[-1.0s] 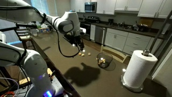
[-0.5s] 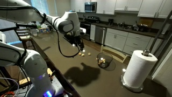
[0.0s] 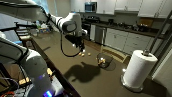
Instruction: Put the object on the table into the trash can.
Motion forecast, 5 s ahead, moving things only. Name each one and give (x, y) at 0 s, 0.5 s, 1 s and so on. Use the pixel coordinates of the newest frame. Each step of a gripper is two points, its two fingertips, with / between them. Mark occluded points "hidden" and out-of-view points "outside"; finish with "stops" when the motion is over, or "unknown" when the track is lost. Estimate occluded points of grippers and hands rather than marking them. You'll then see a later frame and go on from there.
gripper: (82, 51)/(77, 48) (83, 50)/(78, 47) (84, 49)/(79, 46) (86, 49)/(81, 47) (88, 49)/(83, 47) (90, 52)/(85, 50) (92, 55)/(87, 52) (92, 54)/(89, 52) (92, 55)/(88, 52) (92, 56)/(88, 54) (91, 56)/(90, 55)

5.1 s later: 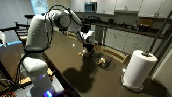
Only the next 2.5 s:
small crumpled beige ball: (90, 54) (94, 52) (98, 50) (101, 48) (101, 52) (101, 52)
gripper: (91, 55)/(90, 54) (93, 50)/(92, 49) (98, 45)/(97, 44) (101, 50)/(100, 49) (100, 53)/(100, 51) (101, 52)/(99, 49)

